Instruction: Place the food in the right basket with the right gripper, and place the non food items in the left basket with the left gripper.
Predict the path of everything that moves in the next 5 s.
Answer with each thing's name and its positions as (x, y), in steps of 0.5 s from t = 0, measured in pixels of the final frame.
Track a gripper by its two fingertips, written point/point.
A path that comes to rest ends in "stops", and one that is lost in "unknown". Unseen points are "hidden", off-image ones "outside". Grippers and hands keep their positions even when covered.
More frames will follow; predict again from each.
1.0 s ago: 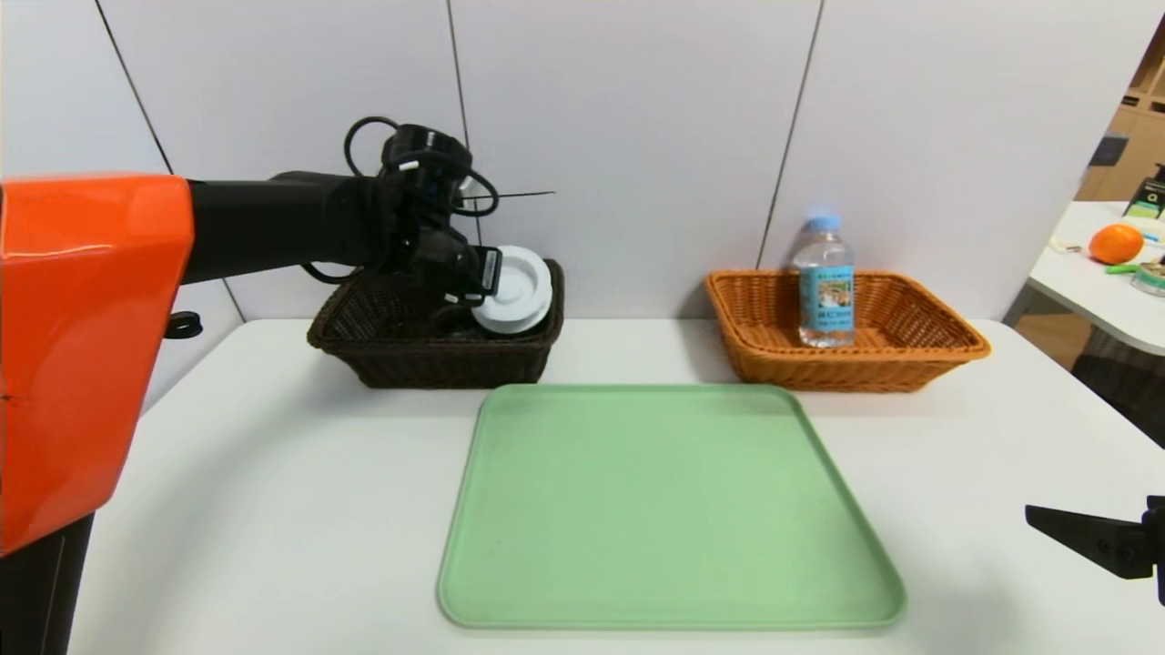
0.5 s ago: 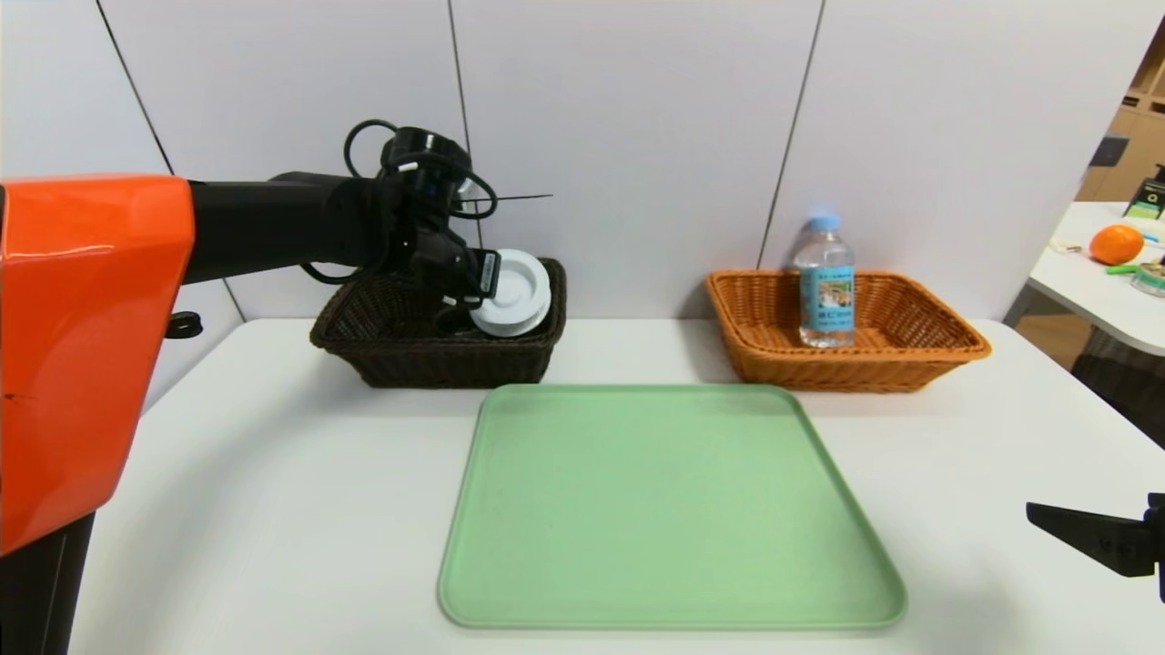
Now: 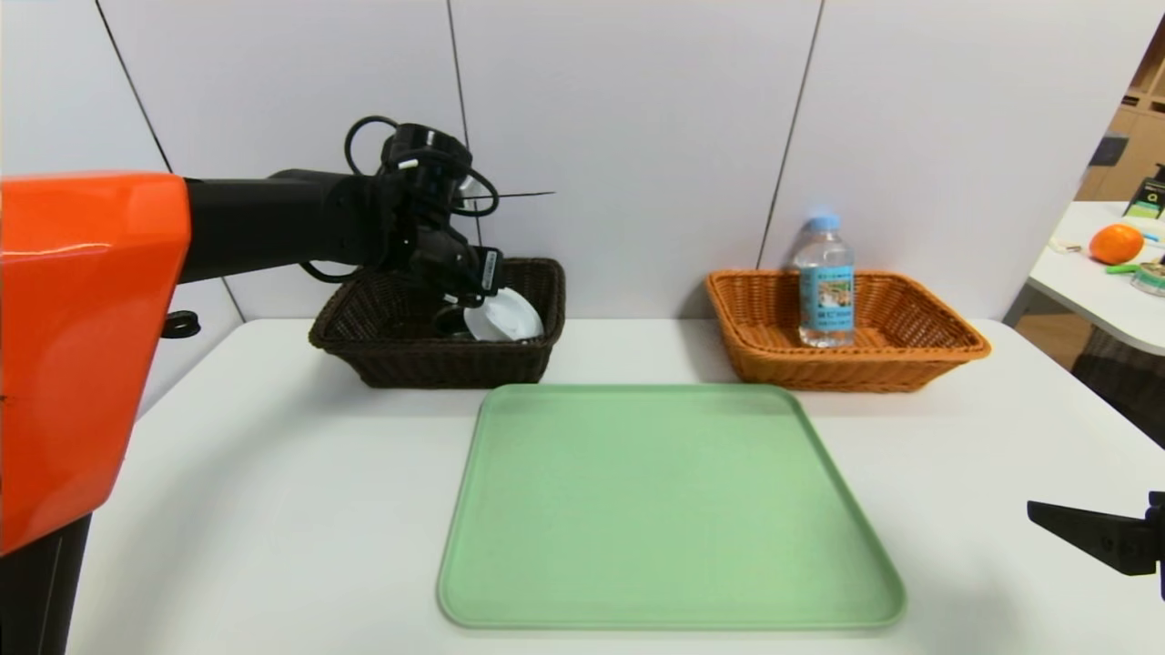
robot's left gripper: (455, 276)/(500, 281) (405, 247)/(474, 251) (292, 275)/(390, 274) (103, 396)/(237, 399) outside/(116, 513) outside/(13, 587) outside outside outside outside outside
robot's right gripper: (1035, 521)/(1152, 510) (1040, 508)/(1158, 497) (1057, 474)/outside (1144, 529)/outside outside outside outside outside outside outside outside

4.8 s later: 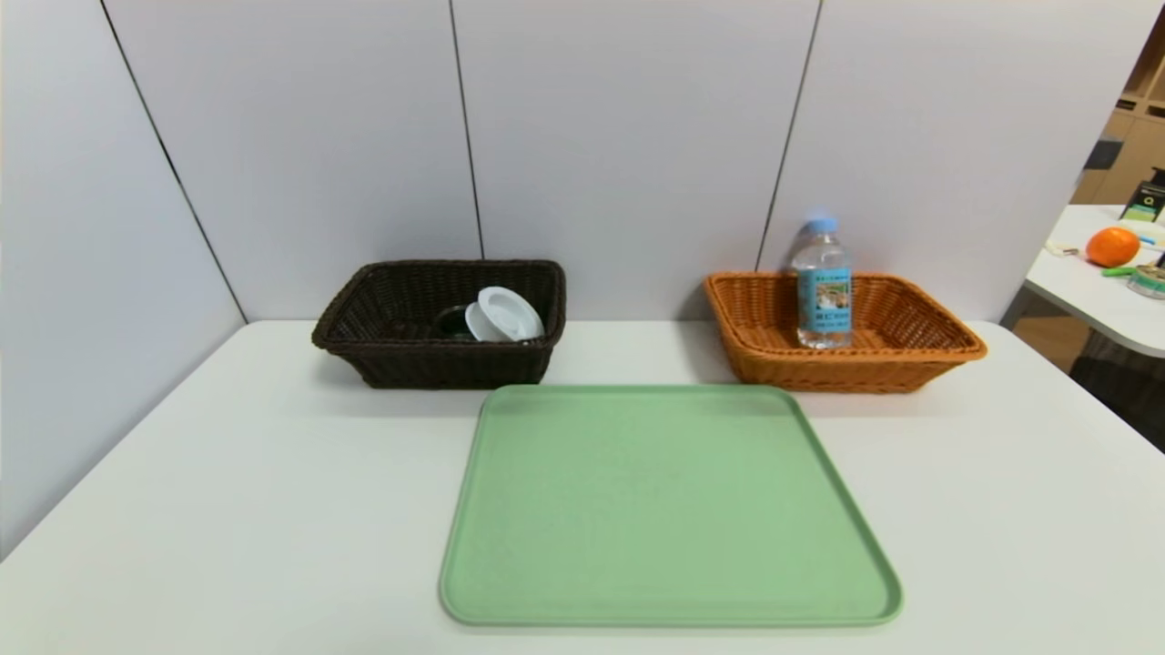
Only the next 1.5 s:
robot's right gripper: outside outside/(967, 439) outside outside

